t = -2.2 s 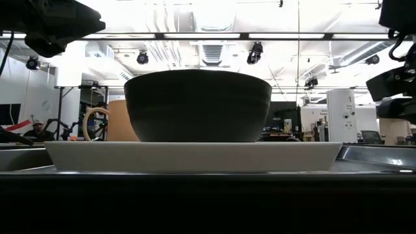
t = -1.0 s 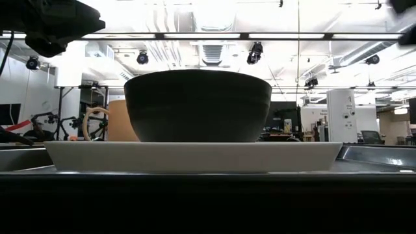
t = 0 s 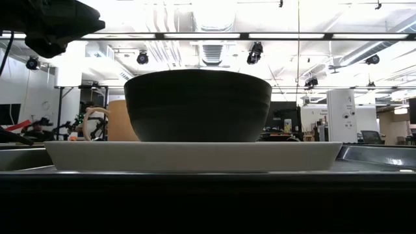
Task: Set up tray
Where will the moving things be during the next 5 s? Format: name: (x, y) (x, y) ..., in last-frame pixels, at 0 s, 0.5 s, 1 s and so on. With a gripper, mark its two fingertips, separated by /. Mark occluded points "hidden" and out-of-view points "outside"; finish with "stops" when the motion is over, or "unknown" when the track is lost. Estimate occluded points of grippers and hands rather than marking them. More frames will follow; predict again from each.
folded gray napkin: hidden hidden hidden (354, 149) (358, 153) (363, 157) (363, 157) (363, 157) (363, 157) (364, 157) (367, 157)
robot's left gripper: (101, 23)/(99, 16) (101, 23)/(99, 16) (101, 23)/(99, 16) (101, 25)/(99, 18) (100, 27)/(98, 20) (100, 33)/(98, 26) stops
robot's right gripper: outside outside (350, 104)/(349, 104) (329, 144)/(327, 144) (296, 103)/(289, 99) (339, 90)/(329, 90) (343, 132)/(339, 129) (333, 150)/(331, 147) (317, 150)/(315, 148) (312, 156)/(310, 153) (314, 154)/(313, 152)

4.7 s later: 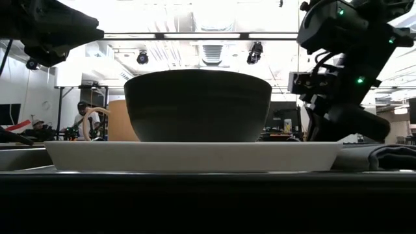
dark bowl: (198, 110) (198, 110) (198, 110) (193, 110) (186, 109) (178, 109) stops
white plate: (194, 157) (194, 157) (194, 157) (186, 157) (174, 157) (161, 158) stops
orange mug: (125, 126) (125, 126) (125, 126) (123, 126) (120, 126) (117, 126) stops
metal tray: (208, 173) (208, 173) (208, 173) (205, 173) (200, 174) (195, 175) stops
robot's left gripper: (100, 32)/(98, 24) (100, 32)/(98, 24) (100, 32)/(98, 25) (100, 31)/(98, 24) (100, 31)/(98, 24) (100, 33)/(98, 26) (100, 33)/(98, 25) (101, 36)/(99, 29) (99, 45)/(101, 42) (103, 6)/(107, 3) outside
robot's right gripper: (307, 155)/(305, 152) (309, 140)/(307, 138) (377, 141)/(371, 140) (381, 175)/(374, 172) (376, 151)/(369, 149) outside (335, 130)/(331, 129) (270, 109)/(266, 106) (234, 113)/(233, 109) (235, 109)/(234, 106) (236, 83)/(238, 80)

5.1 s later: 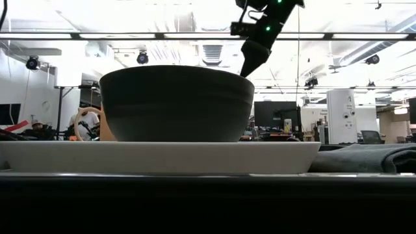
robot's left gripper: outside outside (103, 7)/outside (70, 48)/(75, 46) (44, 75)/(51, 76) (6, 104)/(21, 108) (8, 130)/(21, 138) (10, 153)/(23, 159) outside/(12, 160) outside outside
robot's right gripper: (240, 78)/(242, 76) (253, 64)/(254, 63) (255, 66)/(257, 64) stops

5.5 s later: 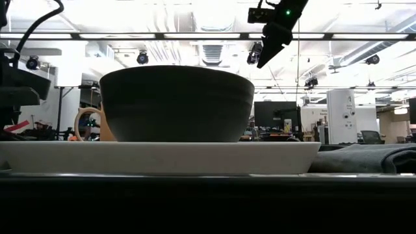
fork with teal patterned handle: hidden (64, 136) (75, 99) (115, 43) (142, 8) (152, 8) (161, 12) (164, 9) (164, 8) (164, 8) (179, 8)
robot's left gripper: outside (28, 145)/(30, 146) (63, 102)/(65, 102) (116, 35)/(118, 35) (133, 22)/(135, 22) (142, 24)/(144, 24) (149, 35)/(152, 35) (154, 28)/(156, 28) stops
robot's right gripper: (258, 67)/(258, 66) (257, 67)/(258, 66) (246, 58)/(247, 59) (217, 23)/(220, 28) outside outside outside outside outside outside outside

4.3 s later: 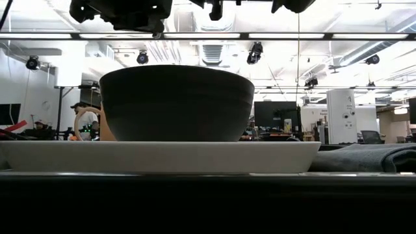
dark bowl: (177, 109) (177, 109) (177, 109) (177, 109) (177, 109) (179, 109) (188, 109) stops
white plate: (159, 158) (159, 158) (159, 158) (159, 158) (159, 158) (161, 158) (174, 157) stops
orange mug: (116, 126) (116, 126) (116, 126) (116, 126) (116, 126) (117, 126) (121, 126) (121, 126) (121, 126) (122, 126) (125, 126)
metal tray: (194, 175) (194, 175) (194, 175) (194, 175) (194, 175) (195, 175) (203, 174) (203, 174) (203, 175) (202, 176) (205, 178)
folded gray napkin: (363, 159) (363, 159) (363, 159) (363, 159) (363, 159) (364, 159) (371, 159) (371, 159) (372, 160) (373, 162) (377, 164)
fork with teal patterned handle: (164, 8) (165, 8) (200, 9) (274, 38) (330, 48) (363, 67) (359, 122) (360, 119) (363, 124) (369, 140) (369, 150)
robot's left gripper: (155, 27)/(157, 27) (155, 27)/(157, 27) (147, 25)/(159, 25) (142, 26)/(156, 32) (142, 27)/(156, 33) (142, 29)/(156, 35) (142, 28)/(156, 33) (139, 35)/(152, 41) (139, 31)/(152, 37) (138, 35)/(150, 40) (138, 35)/(150, 40)
robot's right gripper: outside outside outside (255, 41)/(255, 42) (297, 60)/(297, 62) (322, 87)/(323, 90) (319, 138)/(321, 140) (343, 120)/(345, 121) (336, 148)/(338, 149) (342, 147)/(355, 160) (375, 114)/(395, 136)

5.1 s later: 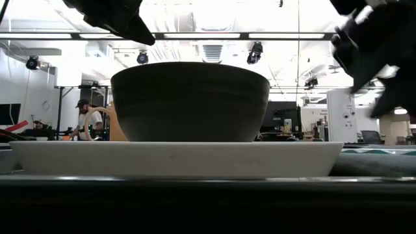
robot's left gripper: (138, 35)/(150, 40) (138, 34)/(150, 39) (138, 34)/(150, 39) (138, 35)/(150, 39) (138, 36)/(149, 41) (138, 35)/(150, 38) (140, 31)/(153, 32) stops
robot's right gripper: (355, 99)/(371, 120) (307, 107)/(318, 123) (291, 111)/(301, 125) (300, 129)/(311, 141) (310, 126)/(320, 137) (330, 110)/(338, 119) (364, 136)/(370, 146) (358, 137)/(363, 146) (350, 142)/(356, 151) (334, 139)/(341, 149) (323, 91)/(326, 100)

